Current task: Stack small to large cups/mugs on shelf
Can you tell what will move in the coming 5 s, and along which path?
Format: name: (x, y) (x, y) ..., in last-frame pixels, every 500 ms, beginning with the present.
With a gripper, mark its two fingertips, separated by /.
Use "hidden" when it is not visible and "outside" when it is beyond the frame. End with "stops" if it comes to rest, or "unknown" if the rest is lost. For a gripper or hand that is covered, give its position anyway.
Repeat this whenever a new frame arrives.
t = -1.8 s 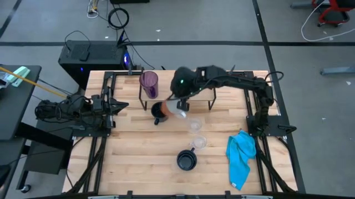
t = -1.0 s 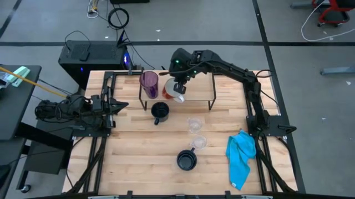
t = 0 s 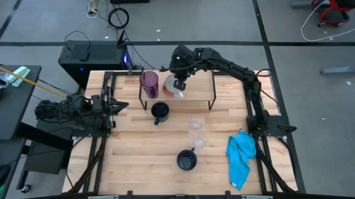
robot's right gripper: (175, 78)/(175, 76) (177, 79)/(177, 78) (177, 79)/(177, 78) (176, 79)/(177, 77) (175, 78)/(176, 75) (173, 76)/(174, 72) (175, 91)/(175, 86) (173, 102)/(175, 97) (172, 107)/(173, 101) (180, 99)/(182, 94) (186, 90)/(188, 85)

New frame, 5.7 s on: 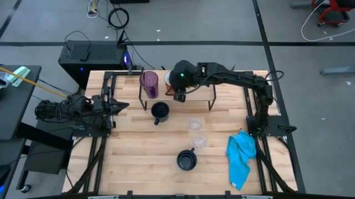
robot's right gripper: (171, 87)/(173, 80) (167, 86)/(168, 80) (169, 82)/(170, 76) (167, 87)/(169, 81) (170, 90)/(171, 85) (170, 89)/(170, 87) (169, 91)/(169, 89) (170, 91)/(170, 90) (170, 93)/(170, 90) (168, 93)/(169, 87) (168, 93)/(168, 85)

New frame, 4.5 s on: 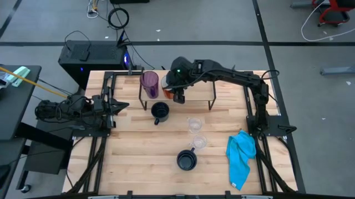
robot's right gripper: (168, 93)/(169, 87) (168, 93)/(168, 85) (162, 115)/(161, 107) (162, 122)/(161, 114) (153, 121)/(153, 112) (156, 125)/(154, 117) (164, 123)/(162, 116) (156, 122)/(157, 114) (153, 119)/(154, 112) stops

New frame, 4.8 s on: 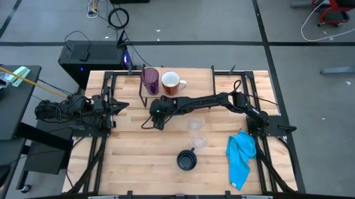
black mug: (160, 112) (160, 112) (160, 112) (160, 112) (160, 112) (163, 111) (165, 111) stops
robot's right gripper: (153, 117)/(156, 110) (154, 122)/(156, 114) (165, 123)/(164, 115) (151, 121)/(152, 114) (151, 132)/(151, 125) (162, 130)/(162, 123) (171, 126)/(172, 119) (160, 119)/(161, 113) (159, 119)/(161, 110) (162, 121)/(164, 114) (164, 120)/(164, 120)

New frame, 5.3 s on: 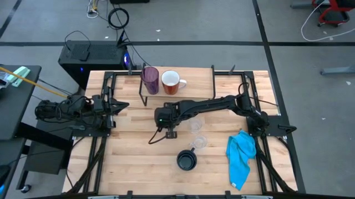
black mug: (169, 113) (183, 106) (191, 97) (192, 90) (192, 88) stops
robot's right gripper: (165, 124)/(165, 123) (180, 118)/(180, 117) (192, 103)/(192, 103) (192, 97)/(192, 96) (192, 95)/(192, 94) (193, 92)/(193, 91) (193, 94)/(193, 91) (196, 93)/(194, 87) (192, 90)/(192, 82) (186, 81)/(187, 74) (182, 78)/(183, 71)

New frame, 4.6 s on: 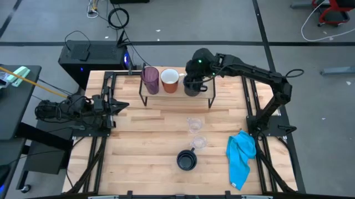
robot's right gripper: (185, 79)/(187, 72) (181, 78)/(183, 72) (182, 77)/(183, 70) (182, 73)/(184, 67) (181, 72)/(183, 65) (189, 79)/(190, 72) (189, 85)/(190, 78) (185, 86)/(186, 79) (182, 86)/(183, 80) (186, 82)/(187, 76) (181, 106)/(181, 99)

